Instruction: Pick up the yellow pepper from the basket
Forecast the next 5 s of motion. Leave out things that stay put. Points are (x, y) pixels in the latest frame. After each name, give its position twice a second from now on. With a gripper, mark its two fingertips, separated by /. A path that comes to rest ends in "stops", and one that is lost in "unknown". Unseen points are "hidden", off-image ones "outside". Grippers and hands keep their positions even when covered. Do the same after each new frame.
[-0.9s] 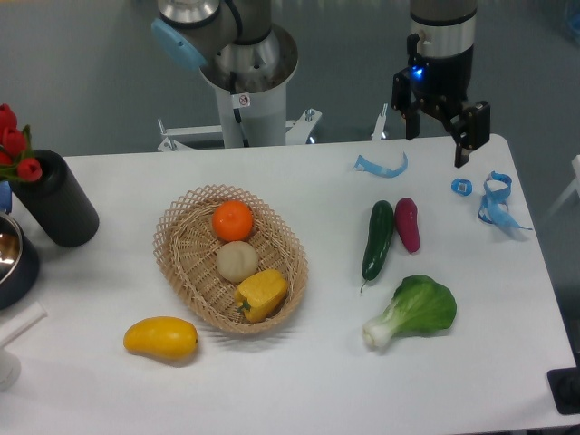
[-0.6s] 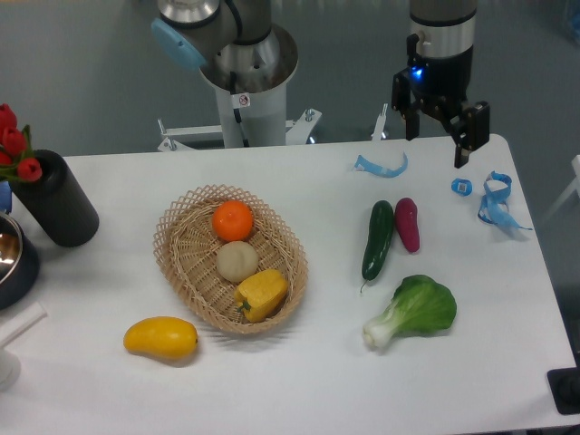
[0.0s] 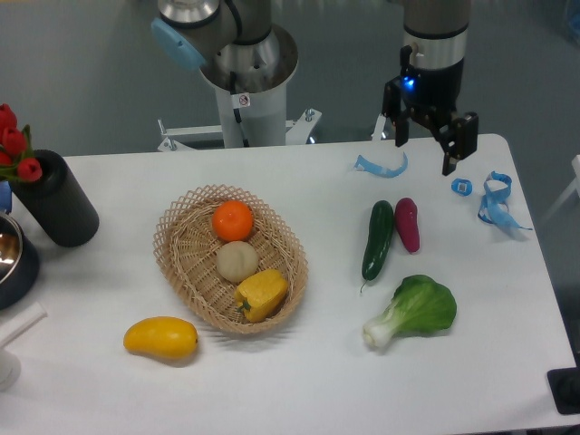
yellow bell pepper: (261, 295) (261, 295) (261, 295) (261, 295) (261, 295) (261, 295) (261, 295) (261, 295) (261, 295) (261, 296) (282, 292)
gripper: (448, 171)/(404, 145) (428, 188)/(378, 166) (398, 208)/(347, 186) (361, 230)/(310, 207) (276, 260)/(236, 228) (272, 281)/(236, 248) (274, 299)/(239, 266) (275, 305)/(241, 272) (278, 306)/(244, 273) (266, 297)/(258, 289) (276, 290)/(268, 284)

